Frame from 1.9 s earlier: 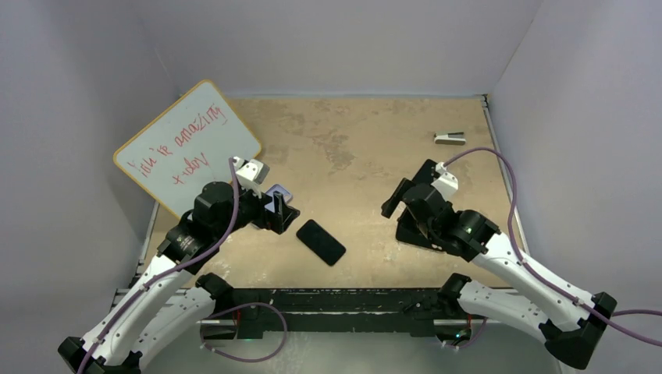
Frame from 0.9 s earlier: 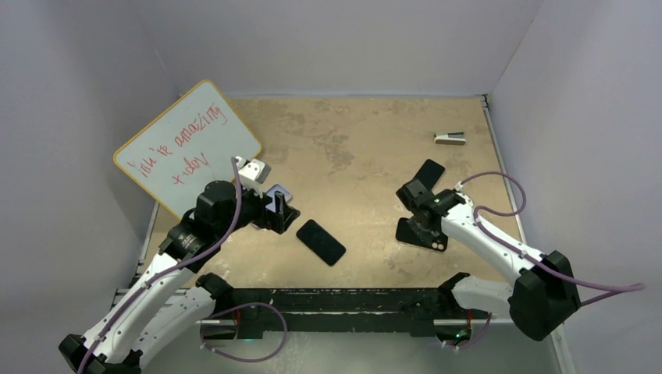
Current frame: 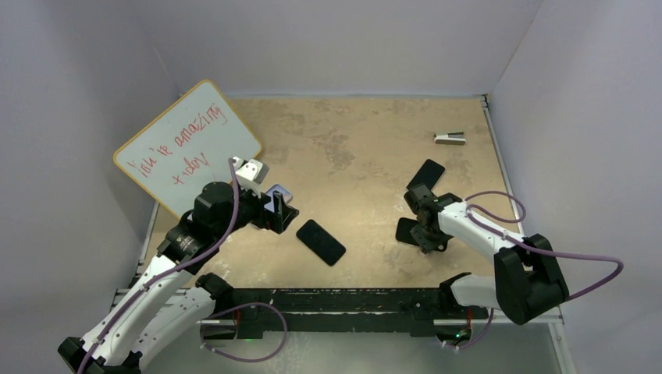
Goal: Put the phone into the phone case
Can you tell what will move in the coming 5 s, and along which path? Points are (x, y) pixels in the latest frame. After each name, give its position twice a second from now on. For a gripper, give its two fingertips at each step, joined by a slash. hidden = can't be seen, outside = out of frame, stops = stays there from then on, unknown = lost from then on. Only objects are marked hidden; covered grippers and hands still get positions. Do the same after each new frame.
black phone case: (422, 235) (410, 226) (381, 210) (361, 217) (365, 220) stops
black phone with light rim: (425, 179) (425, 179) (425, 179) (425, 179) (425, 179) (425, 179) (425, 179) (425, 179) (426, 179) (424, 182) (416, 196)
robot's right gripper: (420, 243)/(425, 249) (424, 239)/(424, 239) (391, 212)/(391, 212) (374, 215)/(375, 215) (376, 197)/(400, 200) (410, 164)/(436, 178) (416, 168)/(439, 183) (417, 173)/(439, 187) (420, 171)/(440, 183) (419, 172)/(437, 182) (405, 187)/(424, 194)

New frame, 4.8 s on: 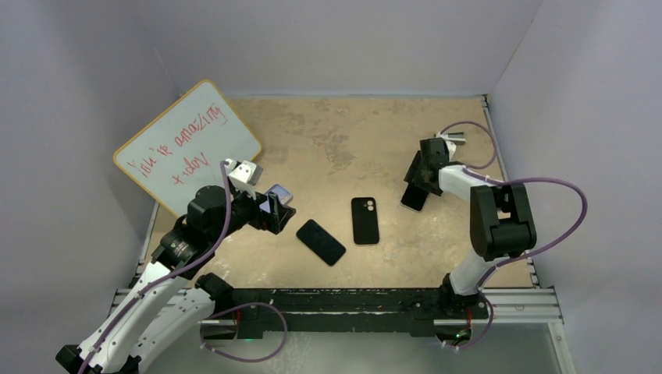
black phone with light rim: (419, 190) (411, 207) (400, 214) (394, 215) (394, 216) (392, 215) (393, 217) (384, 214) (366, 207) (363, 215) (364, 219)
robot's right gripper: (410, 181)/(429, 189) (400, 197)/(420, 203) (389, 205)/(409, 208) (384, 209)/(405, 211) (384, 211)/(410, 214) (380, 216)/(407, 217) (381, 213)/(401, 214) (382, 206)/(402, 207) (356, 203)/(376, 203) (352, 212)/(372, 212) (352, 216)/(372, 216)

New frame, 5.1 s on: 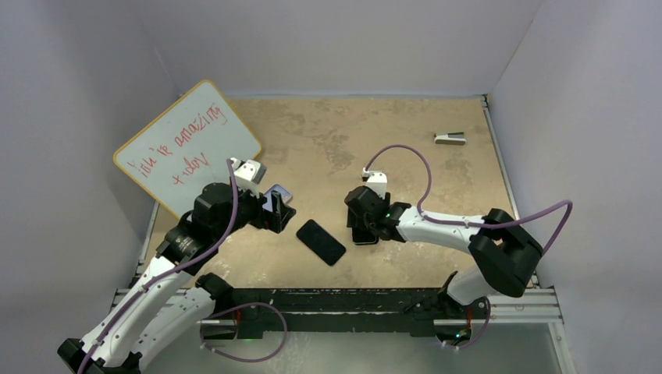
black phone case: (364, 221) (364, 221) (364, 221) (364, 221) (364, 221) (361, 220) (353, 219) (346, 217) stops
black phone with light rim: (364, 219) (364, 219) (364, 220) (364, 220) (364, 220) (361, 219) (353, 219) (346, 217) stops
robot's left gripper: (268, 198)/(295, 210) (268, 198)/(295, 210) (268, 198)/(295, 210) (270, 199)/(297, 210) (306, 205)/(323, 210) (320, 206)/(334, 206) (330, 218)/(341, 217) (335, 221)/(341, 221) (334, 223)/(338, 223) stops
robot's right gripper: (353, 216)/(373, 216) (356, 213)/(376, 213) (354, 214)/(377, 215) (355, 211)/(379, 211) (370, 214)/(388, 218) (355, 212)/(374, 217) (348, 209)/(364, 218) (345, 203)/(357, 212) (344, 206)/(355, 214) (342, 204)/(352, 212) (340, 209)/(348, 216)

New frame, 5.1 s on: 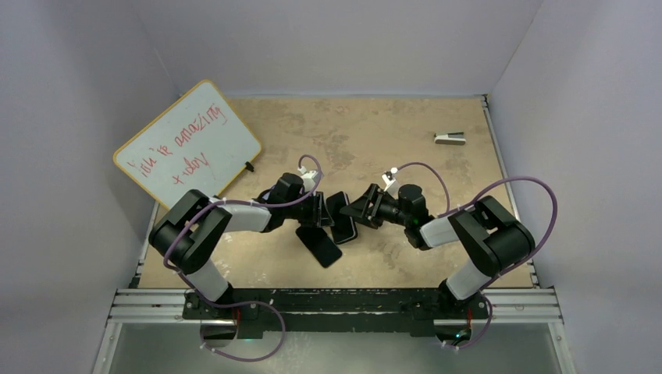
black phone case: (341, 218) (340, 218) (342, 218) (346, 211) (344, 205) (338, 210) (333, 222) (329, 233) (328, 235) (328, 233) (327, 227)
black phone with light rim: (341, 217) (340, 218) (342, 218) (346, 211) (344, 205) (338, 210) (333, 222) (329, 233) (328, 235) (328, 233) (327, 227)
robot's left gripper: (329, 222)/(333, 223) (328, 222)/(333, 223) (328, 221)/(333, 222) (314, 200)/(328, 201) (318, 208)/(325, 209) (331, 208)/(333, 210) (331, 217)/(331, 218) (327, 230)/(327, 232) (327, 230)/(327, 232) (327, 229)/(327, 231) (327, 224)/(327, 226)
robot's right gripper: (340, 210)/(349, 217) (347, 218)/(347, 219) (348, 218)/(350, 219) (354, 212)/(354, 212) (357, 203)/(357, 203) (349, 213)/(349, 213) (349, 217)/(351, 213) (342, 215)/(348, 206) (336, 215)/(340, 209) (335, 215)/(336, 214) (335, 213)/(339, 207)

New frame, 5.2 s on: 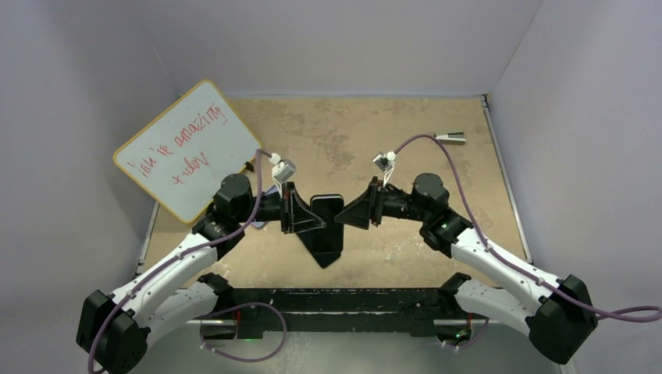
black phone case: (327, 224) (328, 220) (330, 218) (331, 219) (331, 222) (331, 230) (331, 241) (331, 234) (332, 233) (331, 234) (330, 238)
black phone with light rim: (327, 224) (328, 220) (330, 218) (331, 219) (331, 222) (331, 230) (331, 241) (331, 234) (332, 233) (331, 234) (330, 238)
robot's left gripper: (325, 220)/(326, 222) (324, 210)/(324, 212) (321, 200)/(325, 207) (321, 193)/(323, 199) (324, 195)/(324, 196) (326, 211)/(327, 213) (326, 214)/(327, 216) (326, 212)/(326, 214) (324, 205)/(325, 207) (323, 207)/(324, 209) (326, 215)/(326, 216)
robot's right gripper: (335, 217)/(339, 211) (330, 227)/(331, 223) (334, 232)/(334, 232) (335, 235)/(335, 234) (337, 236)/(337, 235) (335, 225)/(337, 220) (336, 219)/(336, 218) (334, 219)/(338, 214) (336, 229)/(336, 229) (336, 226)/(341, 221) (337, 211)/(340, 207)

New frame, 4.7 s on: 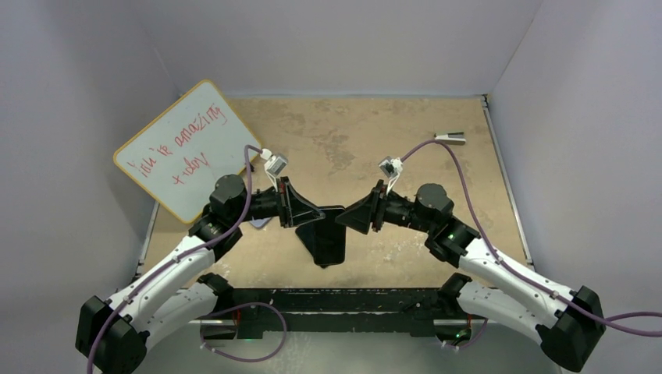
black phone case: (330, 236) (330, 239) (326, 232) (327, 235) (327, 236) (329, 231) (330, 228) (342, 214) (359, 199) (369, 197) (374, 200)
black phone with light rim: (330, 236) (330, 239) (326, 232) (327, 235) (327, 236) (329, 231) (330, 228) (342, 214) (359, 199) (369, 197) (374, 200)
robot's left gripper: (324, 211)/(325, 213) (326, 215)/(326, 216) (323, 208)/(324, 209) (326, 212)/(327, 213) (325, 211)/(326, 213) (324, 209)/(326, 210) (326, 202)/(327, 204) (314, 197)/(325, 207) (286, 197)/(308, 211) (278, 197)/(301, 210) (275, 195)/(299, 209)
robot's right gripper: (336, 217)/(342, 211) (339, 210)/(339, 209) (337, 206)/(340, 204) (337, 217)/(347, 209) (341, 216)/(341, 216) (338, 221)/(345, 215) (335, 228)/(336, 226) (342, 223)/(342, 223) (362, 193)/(362, 193) (372, 196)/(375, 196) (385, 197)/(393, 198)

